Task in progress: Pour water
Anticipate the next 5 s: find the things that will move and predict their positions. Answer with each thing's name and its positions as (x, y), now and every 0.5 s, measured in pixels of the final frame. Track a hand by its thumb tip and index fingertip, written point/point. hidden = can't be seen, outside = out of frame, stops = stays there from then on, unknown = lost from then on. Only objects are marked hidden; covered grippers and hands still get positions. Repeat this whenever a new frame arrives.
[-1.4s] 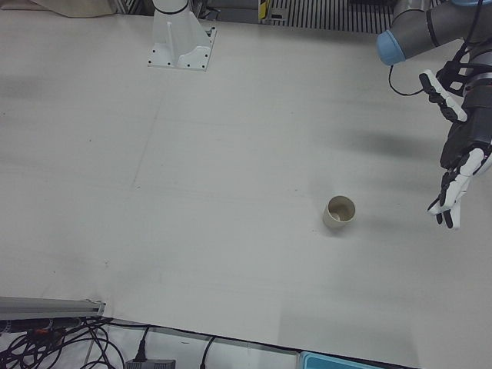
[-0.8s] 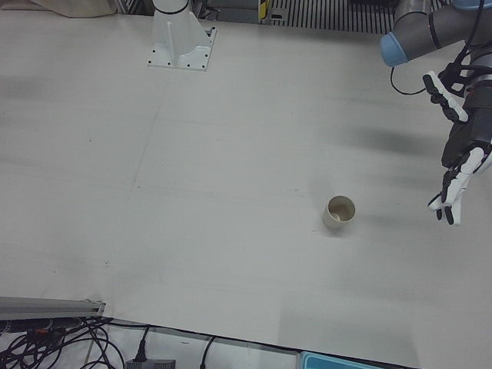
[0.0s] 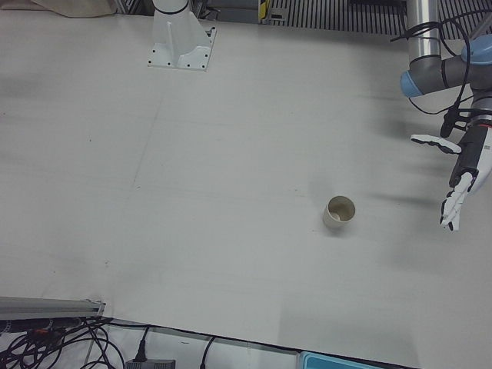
right robot hand: (412, 138)/(442, 224) (398, 153)/(427, 233) (383, 168)/(412, 242) (370, 180)/(397, 250) (365, 169)/(389, 249) (353, 175)/(376, 250) (346, 181)/(367, 252) (339, 186)/(358, 253) (334, 191)/(351, 255) (329, 191)/(346, 256) (324, 193)/(336, 246)

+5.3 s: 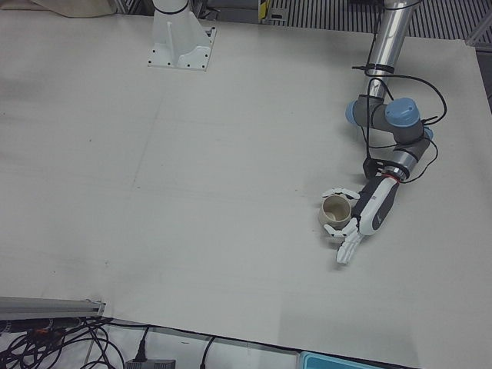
beige cylindrical cup: (335, 211) (333, 209) (330, 207) (329, 206) (331, 204) (334, 203) (338, 201) (344, 199) (331, 198) (301, 198) (261, 192)
right robot hand: (323, 195)/(325, 226) (319, 195)/(323, 224) (316, 195)/(320, 221) (314, 194)/(319, 220) (316, 193)/(323, 219) (318, 191)/(326, 218) (323, 190)/(331, 216) (328, 188)/(337, 214) (316, 187)/(324, 213) (287, 185)/(292, 212) (250, 178)/(249, 205)

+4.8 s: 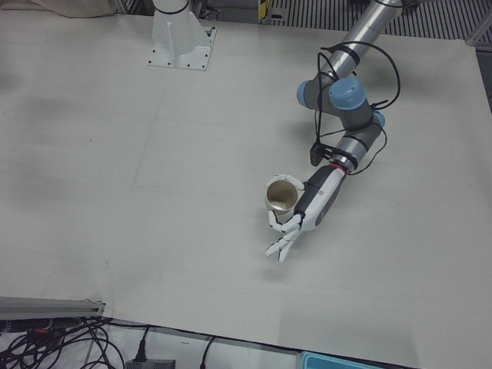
beige cylindrical cup: (281, 198) (220, 180) (160, 162) (119, 142) (84, 125) (81, 131) (100, 143) (145, 163) (191, 183) (264, 196) (293, 199)
right robot hand: (268, 184)/(271, 211) (215, 165)/(207, 192) (163, 146)/(146, 172) (127, 128)/(107, 152) (95, 113)/(72, 135) (90, 117)/(68, 141) (105, 128)/(86, 154) (145, 147)/(132, 175) (185, 167)/(178, 196) (252, 182)/(253, 209) (279, 187)/(282, 212)

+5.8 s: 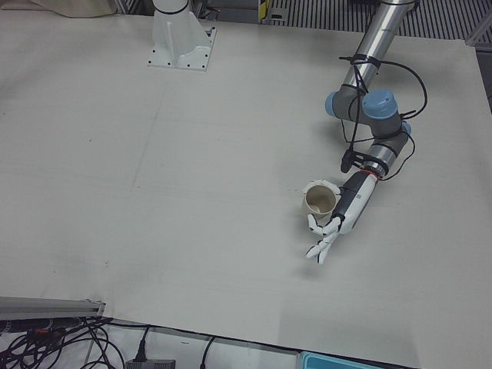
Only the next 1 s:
beige cylindrical cup: (319, 202) (324, 204) (330, 206)
right robot hand: (304, 191)/(310, 215) (309, 194)/(315, 217) (315, 196)/(321, 218)

